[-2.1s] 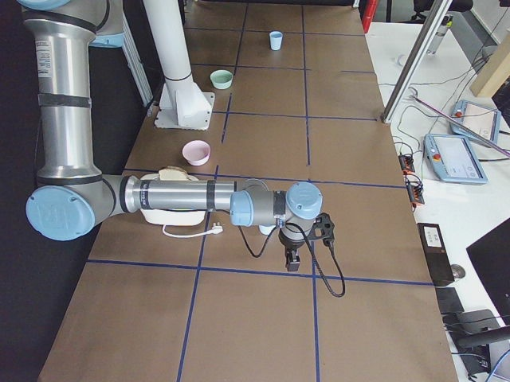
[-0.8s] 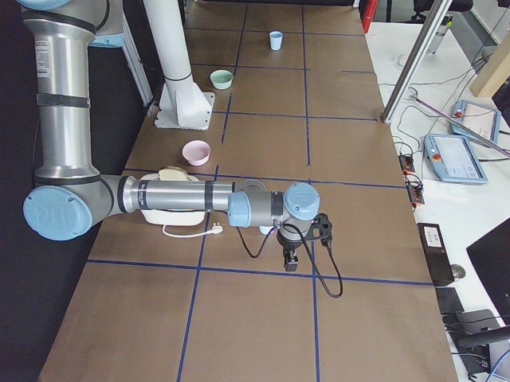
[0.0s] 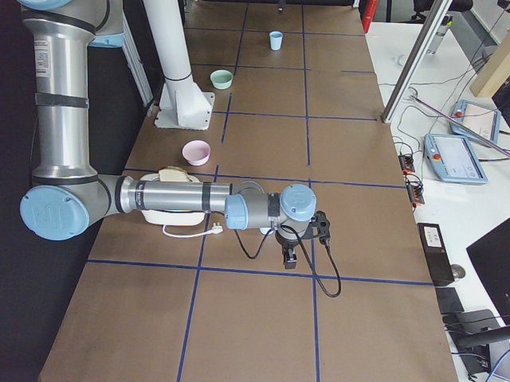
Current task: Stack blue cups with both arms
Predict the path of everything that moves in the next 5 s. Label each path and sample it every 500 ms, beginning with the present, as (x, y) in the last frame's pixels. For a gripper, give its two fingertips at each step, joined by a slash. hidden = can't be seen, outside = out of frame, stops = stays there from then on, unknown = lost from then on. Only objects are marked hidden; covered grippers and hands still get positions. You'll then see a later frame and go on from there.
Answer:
light blue cup: (276, 41) (276, 41) (276, 41) (276, 41) (277, 48) (282, 68) (284, 83) (285, 95) (286, 107) stops
robot's left gripper: (281, 7)/(278, 13) (274, 22)/(273, 28) (272, 25)/(271, 32) (273, 32)/(272, 37) (275, 37)/(275, 38) (282, 58)/(282, 58) (279, 87)/(279, 87) (284, 99)/(284, 100) (283, 103)/(283, 103) (284, 102)/(285, 106) (295, 84)/(298, 91)
robot's right gripper: (283, 236)/(287, 263) (283, 235)/(287, 261) (282, 235)/(287, 261) (281, 235)/(285, 262) (280, 233)/(284, 260) (279, 226)/(283, 252) (280, 218)/(284, 243) (281, 217)/(284, 242) (280, 217)/(284, 242) (279, 215)/(282, 240) (273, 215)/(274, 238)

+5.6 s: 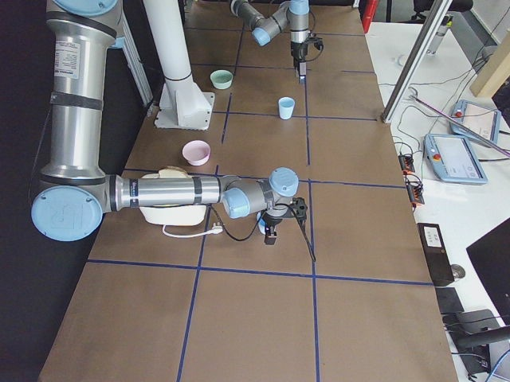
light blue cup: (267, 224) (268, 215) (274, 191) (289, 141) (288, 116) (288, 92) (287, 93) (286, 94) (286, 97) (287, 104) hidden
robot's left gripper: (296, 78)/(300, 85) (298, 72)/(301, 78) (302, 53)/(306, 57) (296, 45)/(299, 50) (291, 43)/(293, 50) stops
robot's right gripper: (266, 219)/(267, 241) (264, 223)/(265, 235) (275, 202)/(275, 203) (292, 139)/(292, 139) (287, 98)/(287, 99) (286, 95)/(286, 96) (284, 99)/(284, 100) (284, 99)/(284, 99) (284, 101)/(284, 102) (285, 99)/(284, 105) (291, 101)/(289, 116)

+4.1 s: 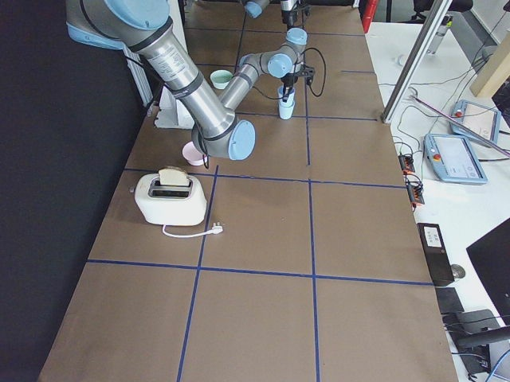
robot's left gripper: (290, 43)/(292, 49) (290, 43)/(292, 49) (291, 41)/(291, 48) (297, 19)/(294, 27) outside/(296, 1) outside outside outside outside outside/(283, 1) outside/(282, 1)
robot's right gripper: (284, 101)/(284, 102) (286, 98)/(285, 105) (291, 105)/(289, 120) (297, 144)/(298, 162) (292, 196)/(298, 219) (287, 234)/(293, 260) (279, 244)/(285, 270) (281, 247)/(287, 273) (283, 246)/(290, 273) (289, 242)/(297, 268) (286, 248)/(293, 275)

